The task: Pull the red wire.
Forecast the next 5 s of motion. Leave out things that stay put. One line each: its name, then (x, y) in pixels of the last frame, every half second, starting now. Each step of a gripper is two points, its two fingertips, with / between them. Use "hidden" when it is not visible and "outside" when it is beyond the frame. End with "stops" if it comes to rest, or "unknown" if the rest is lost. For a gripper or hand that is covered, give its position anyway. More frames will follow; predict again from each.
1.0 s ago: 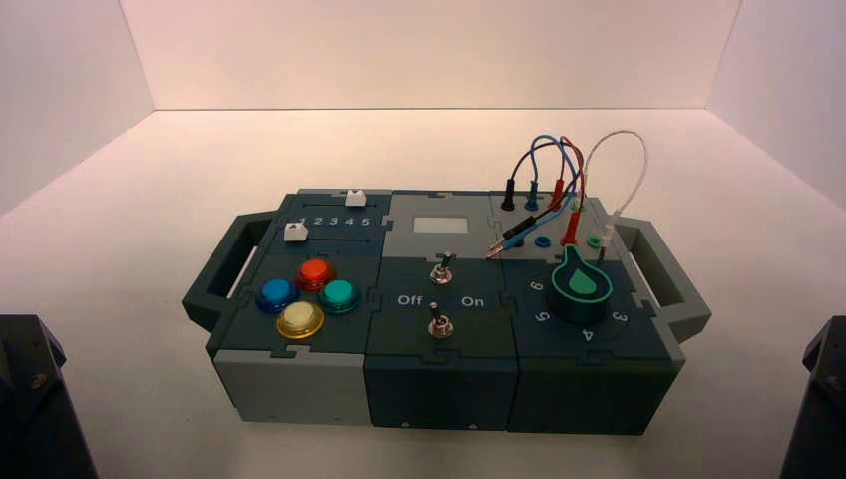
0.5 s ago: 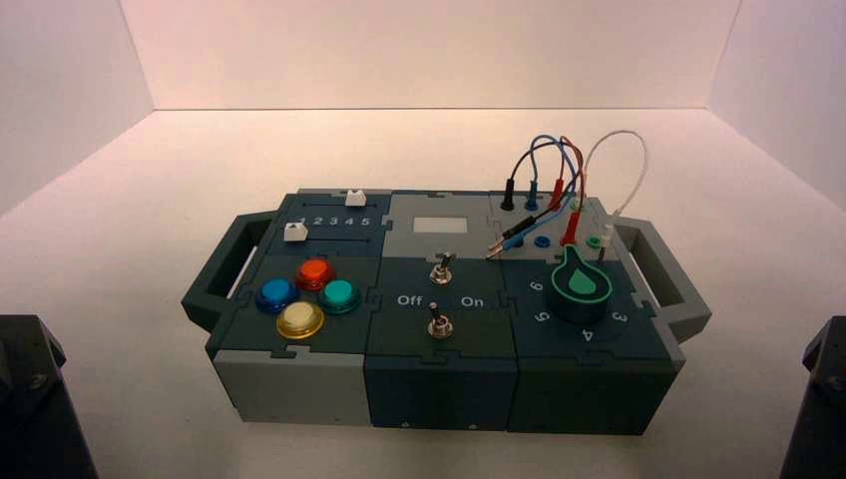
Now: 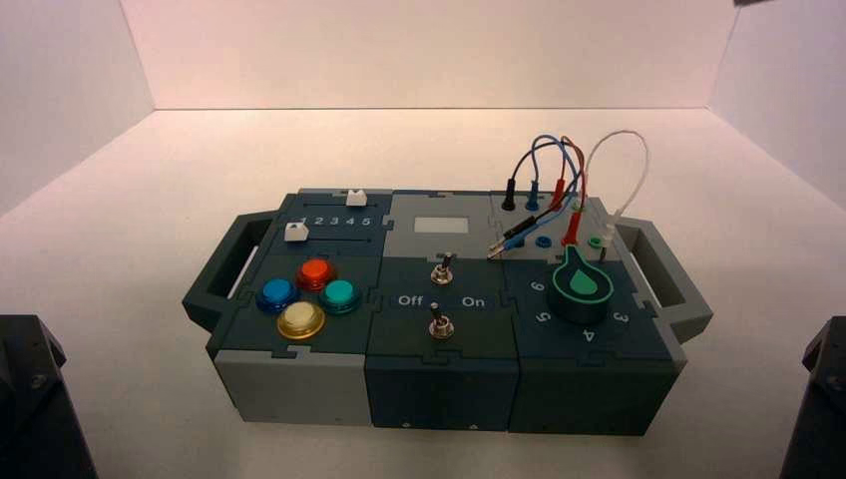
left gripper: outside (225, 0)/(219, 1) (282, 25)/(275, 33) (327, 73)/(318, 86) (349, 100)/(340, 113) (353, 106)/(344, 119) (355, 108)/(345, 121) (355, 107)/(345, 121) (356, 105)/(346, 118) stops
right gripper: (734, 1)/(738, 5) (723, 21)/(731, 29) (722, 58)/(735, 67) (703, 119)/(718, 128) (680, 166)/(696, 173) (654, 176)/(670, 180) (631, 187)/(648, 189) (609, 199)/(628, 200) (597, 201)/(617, 200) (583, 214)/(603, 212) (588, 224)/(607, 218)

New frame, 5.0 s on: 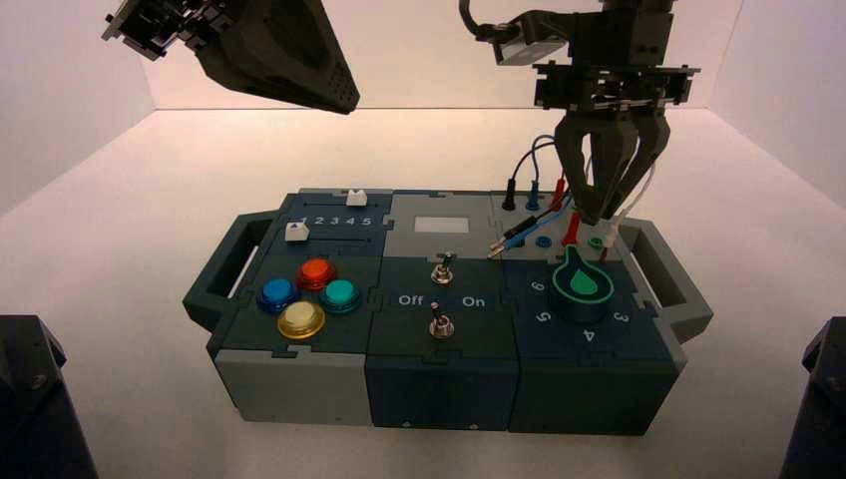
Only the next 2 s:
red wire with plugs: (571, 193) (570, 196) (569, 197) (568, 190) (566, 171)
black wire with plugs: (530, 197) (522, 193) (517, 189) (516, 186) (518, 181)
blue wire with plugs: (542, 198) (537, 202) (533, 202) (530, 199) (527, 189)
right gripper: (588, 224)/(607, 218) (578, 232)/(596, 226) (569, 232)/(587, 227) (568, 219)/(580, 216) (567, 188)/(578, 185)

